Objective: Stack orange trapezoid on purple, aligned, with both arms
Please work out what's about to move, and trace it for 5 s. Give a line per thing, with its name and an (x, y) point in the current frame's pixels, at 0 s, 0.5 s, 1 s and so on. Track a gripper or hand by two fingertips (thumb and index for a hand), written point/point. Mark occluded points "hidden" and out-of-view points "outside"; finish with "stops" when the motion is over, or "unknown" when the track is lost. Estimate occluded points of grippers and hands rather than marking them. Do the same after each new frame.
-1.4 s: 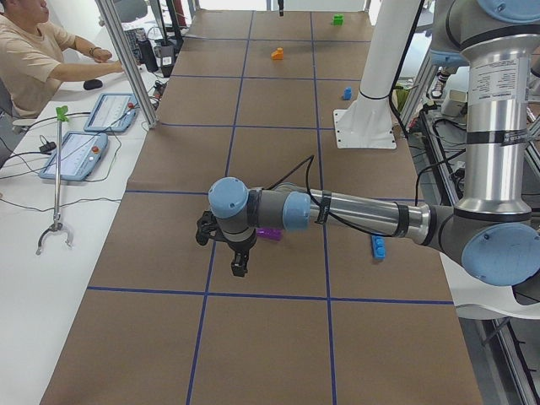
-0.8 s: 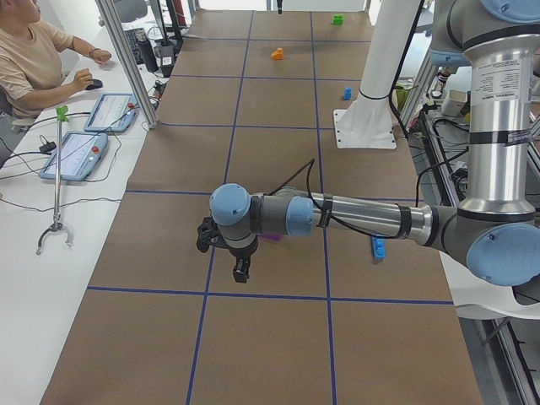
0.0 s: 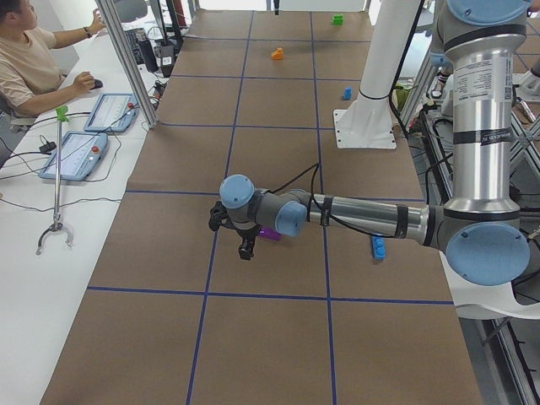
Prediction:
purple trapezoid block: (268, 233) (268, 233) (268, 233) (268, 220) (269, 196) (269, 172) (270, 144) (271, 118) (268, 119) (265, 120) (263, 122)
hand on the right: (100, 19)/(105, 14) (87, 27)/(92, 23) (73, 36)/(80, 31) (66, 40)/(73, 35) (64, 40)/(71, 35) (62, 40)/(70, 35) (62, 40)/(69, 35) (63, 39)/(71, 34) (80, 27)/(86, 23) (97, 16)/(102, 13) (98, 14)/(104, 12)
robot's left gripper: (250, 256)/(258, 231) (264, 243)/(269, 220) (270, 242)/(276, 220) (273, 244)/(280, 224) (276, 236)/(279, 228) (275, 186)/(276, 179) (283, 139)/(284, 134) (281, 120)/(281, 116) (279, 121)/(279, 117) (273, 122)/(274, 118) (271, 124)/(272, 119)

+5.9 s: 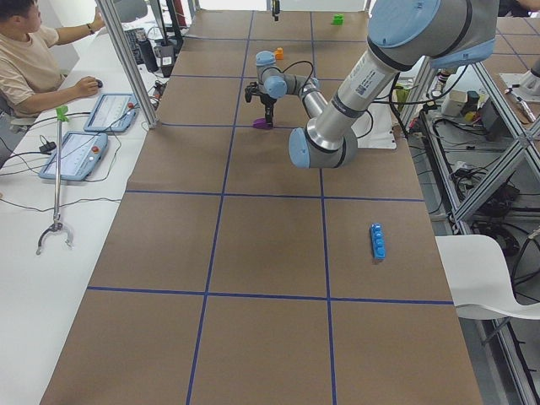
orange trapezoid block: (277, 54) (277, 54) hidden hidden hidden hidden hidden hidden hidden (269, 88) (271, 104)
hand on the right: (98, 14)/(104, 12) (92, 8)/(101, 13) (91, 39)/(99, 41) (97, 64)/(105, 63) stops
robot's left gripper: (271, 127)/(272, 117) (271, 115)/(271, 102) (273, 113)/(273, 99) (273, 113)/(273, 99) (273, 114)/(273, 100) (273, 113)/(273, 99) (273, 114)/(273, 100) (279, 134)/(280, 119) (279, 157)/(282, 141) (278, 162)/(282, 147) (278, 164)/(282, 149)
robot's right gripper: (277, 21)/(274, 16) (277, 24)/(275, 20) (279, 40)/(278, 34) (282, 50)/(280, 44) (281, 54)/(279, 47) (280, 57)/(278, 51) (279, 54)/(278, 51) (274, 50)/(274, 47) (268, 69)/(269, 66) (273, 96)/(274, 92) (272, 108)/(273, 103)

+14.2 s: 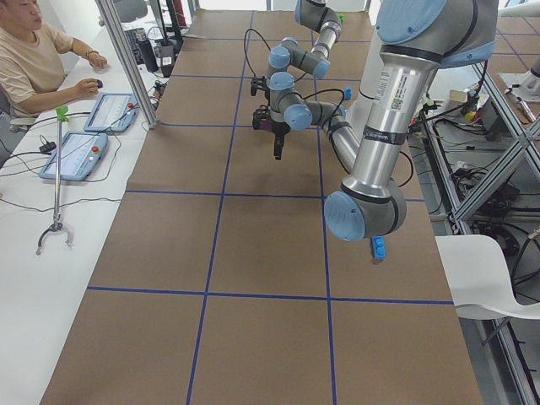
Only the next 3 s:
hand on the left: (94, 81)/(100, 83) (88, 73)/(94, 75) (81, 64)/(87, 67) (75, 56)/(80, 59) (47, 40)/(50, 38) (19, 24)/(20, 17) (17, 24)/(18, 17)
robot's left gripper: (278, 159)/(282, 144) (278, 159)/(282, 144) (278, 158)/(281, 143) (273, 158)/(276, 143) (258, 176)/(265, 159) (241, 218)/(252, 198) (247, 262)/(255, 237)
robot's right gripper: (268, 121)/(269, 116) (268, 121)/(269, 116) (268, 121)/(269, 109) (266, 100)/(268, 90) (265, 63)/(264, 54) (266, 30)/(264, 21) (274, 15)/(273, 7)

